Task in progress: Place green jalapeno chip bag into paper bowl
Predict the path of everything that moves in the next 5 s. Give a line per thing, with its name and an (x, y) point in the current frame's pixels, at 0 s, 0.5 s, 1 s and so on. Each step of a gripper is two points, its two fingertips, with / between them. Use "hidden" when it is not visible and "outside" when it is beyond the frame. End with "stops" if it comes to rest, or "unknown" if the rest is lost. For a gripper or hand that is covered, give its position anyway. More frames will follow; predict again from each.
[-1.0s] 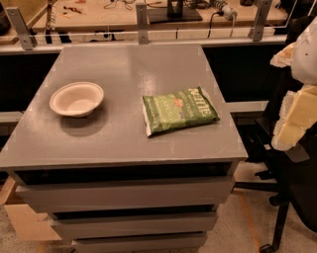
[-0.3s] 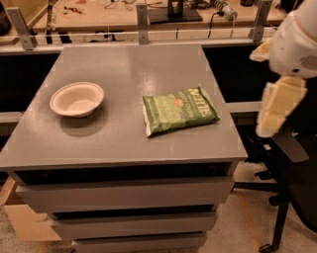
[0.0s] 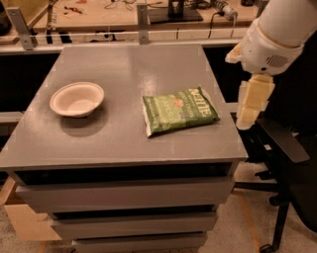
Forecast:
green jalapeno chip bag: (179, 111) (179, 111) (179, 111) (179, 101) (179, 90) (175, 81) (166, 75) (156, 69) (134, 62) (107, 64) (86, 70)
robot gripper: (227, 60)/(243, 126) (198, 68)/(217, 124) (178, 76)/(199, 124) (179, 75)/(193, 108) (179, 74)/(188, 92) (177, 71)/(181, 79) (167, 64)/(171, 72) (157, 58)/(161, 65) (136, 49)/(139, 55) (108, 51)/(112, 57) (86, 56)/(90, 63)

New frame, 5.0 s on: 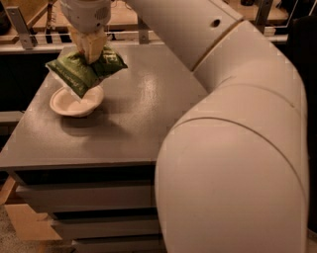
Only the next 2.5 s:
green jalapeno chip bag: (86, 70) (78, 71) (70, 71) (67, 73) (74, 79) (80, 73)
white paper bowl: (77, 99) (77, 99) (77, 99) (77, 98) (79, 93) (80, 88)
robot gripper: (86, 56)/(90, 63) (79, 57)/(83, 64) (71, 58)/(75, 65) (63, 58)/(72, 67) (55, 55)/(77, 71) (52, 43)/(89, 76)

